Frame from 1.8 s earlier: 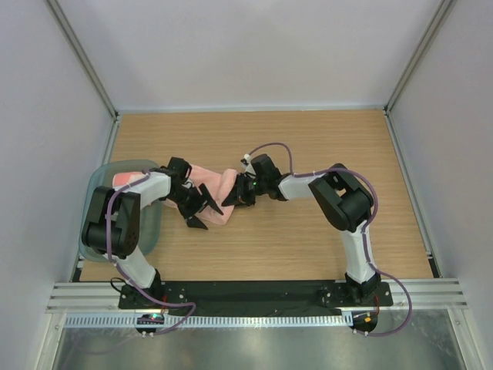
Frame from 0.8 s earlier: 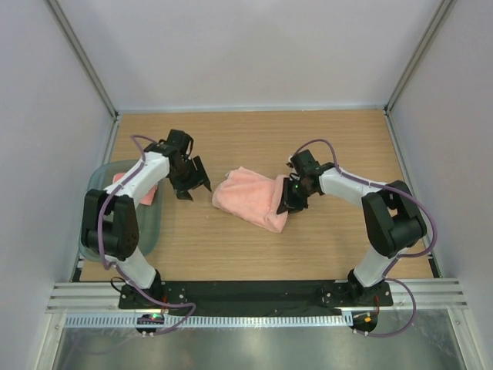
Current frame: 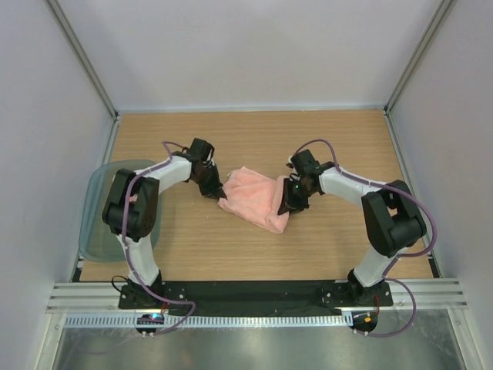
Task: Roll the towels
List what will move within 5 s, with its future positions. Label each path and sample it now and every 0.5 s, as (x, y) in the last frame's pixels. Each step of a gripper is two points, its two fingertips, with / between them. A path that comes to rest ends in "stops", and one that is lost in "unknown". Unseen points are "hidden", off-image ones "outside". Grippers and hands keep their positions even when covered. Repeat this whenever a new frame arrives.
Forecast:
robot's left gripper: (226, 198)/(226, 198) (218, 180)/(229, 179) (208, 176)/(221, 176) (230, 175)/(240, 175) (232, 175)/(233, 175) (233, 163)/(236, 163) (225, 165)/(232, 165) (263, 200)/(277, 206) (274, 215)/(291, 227) (271, 221)/(280, 227) (273, 223)/(275, 224)

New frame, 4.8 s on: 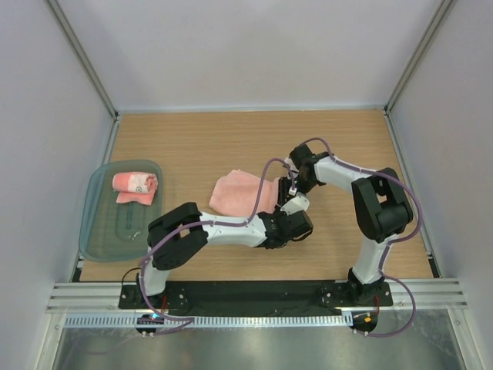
plain pink towel: (250, 200) (247, 197) (248, 196) (241, 202) (237, 203) (229, 206) (224, 207) (224, 207) (238, 205) (257, 204) (255, 204)
robot's left gripper: (275, 223)/(276, 224) (270, 221)/(272, 222) (264, 222)/(266, 224) (255, 229)/(257, 231) (242, 222)/(244, 221) (235, 221)/(237, 219) (228, 226)/(229, 224) (227, 227)/(228, 224) (226, 230)/(236, 222) (246, 220)/(261, 220) (260, 228)/(275, 236)
robot's right gripper: (277, 214)/(285, 216) (275, 206)/(286, 212) (283, 195)/(293, 201) (302, 187)/(305, 189) (294, 188)/(304, 196) (257, 197)/(270, 204) (238, 202)/(251, 208) (233, 204)/(237, 206) (246, 202)/(251, 204) (274, 205)/(279, 207) (275, 205)/(281, 207)

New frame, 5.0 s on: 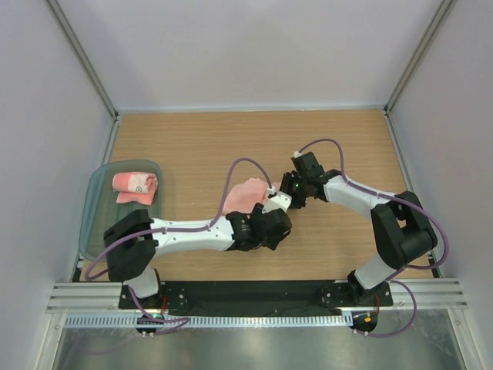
plain pink towel: (255, 203) (255, 203) (258, 201) (262, 199) (273, 201) (275, 201) (270, 198) (267, 197) (261, 196) stops
robot's left gripper: (260, 228)/(275, 236) (258, 226)/(277, 238) (260, 223)/(269, 228) (265, 222)/(269, 224) (272, 225)/(277, 226) (266, 220)/(270, 219) (261, 218)/(264, 215) (257, 219)/(263, 213) (242, 215)/(254, 211) (247, 202)/(264, 210) (247, 210)/(262, 223)
robot's right gripper: (275, 205)/(281, 207) (276, 204)/(282, 206) (274, 202)/(280, 204) (271, 199)/(286, 203) (288, 173)/(310, 183) (285, 182)/(304, 193) (278, 186)/(293, 197) (269, 191)/(280, 198) (266, 191)/(274, 196) stops

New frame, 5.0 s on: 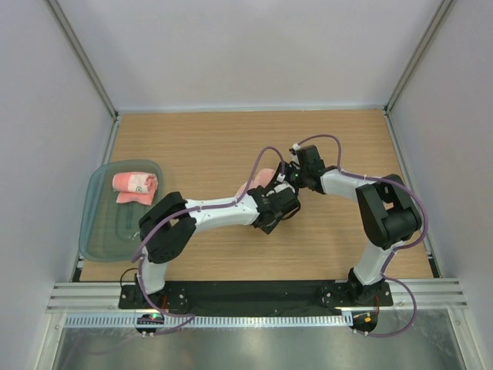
plain pink towel: (259, 193) (259, 193) (264, 192) (276, 191) (278, 189) (276, 189) (273, 188) (270, 188) (263, 182) (268, 173) (265, 162)
robot's left gripper: (246, 210)/(262, 223) (247, 210)/(263, 223) (252, 210)/(261, 217) (268, 209)/(277, 213) (267, 210)/(275, 212) (265, 210)/(273, 208) (264, 211)/(272, 209) (264, 211)/(271, 208) (251, 211)/(261, 209) (242, 189)/(255, 188) (231, 185)/(250, 182)
robot's right gripper: (264, 192)/(272, 196) (264, 192)/(272, 195) (265, 188)/(279, 196) (280, 183)/(302, 193) (285, 164)/(303, 176) (280, 177)/(296, 189) (271, 181)/(285, 192) (270, 186)/(273, 188) (263, 187)/(268, 190) (267, 164)/(272, 166) (262, 168)/(267, 170)

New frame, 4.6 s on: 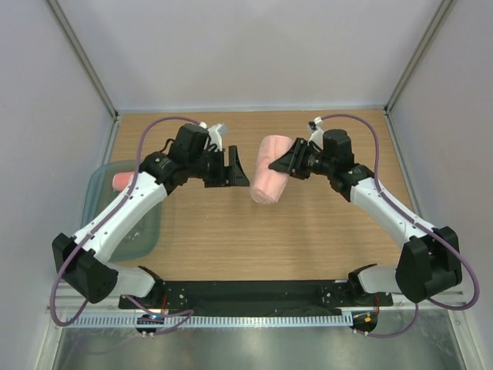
plain pink towel: (271, 170) (262, 159) (253, 149) (248, 147) (240, 149) (174, 167) (127, 190) (120, 197) (116, 203) stops
robot's left gripper: (232, 185)/(249, 183) (235, 184)/(253, 182) (232, 164)/(250, 163) (245, 158)/(249, 158) (241, 165)/(242, 165) (178, 174)/(181, 173) (129, 205)/(132, 203) (128, 208)/(131, 205) (130, 204)/(131, 201) (126, 212)/(127, 208) (128, 205)/(128, 201)
robot's right gripper: (270, 167)/(275, 169) (260, 164)/(264, 167) (251, 144)/(249, 149) (253, 138)/(250, 145) (251, 137)/(253, 152) (269, 151)/(288, 161) (267, 159)/(287, 168) (264, 167)/(283, 175) (262, 168)/(281, 175) (258, 168)/(277, 176) (254, 171)/(273, 179)

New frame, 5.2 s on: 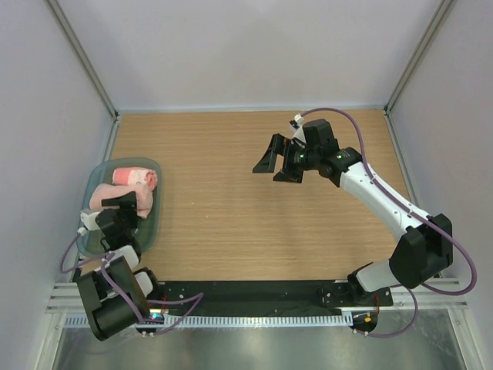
robot's left gripper: (132, 209)/(131, 193) (128, 208)/(129, 185) (128, 209)/(131, 184) (131, 210)/(139, 186) (126, 194)/(147, 172) (134, 199)/(164, 189) (133, 195)/(164, 189) (129, 201)/(160, 195) (139, 199)/(170, 200) (145, 196)/(175, 201) (147, 196)/(177, 202)
robot's right gripper: (254, 170)/(273, 178) (255, 171)/(274, 178) (257, 172)/(276, 179) (259, 173)/(279, 179) (259, 184)/(281, 187) (266, 185)/(290, 187) (271, 210)/(291, 205) (271, 210)/(291, 209) (272, 208)/(292, 207) (294, 188)/(320, 190) (333, 186)/(359, 191)

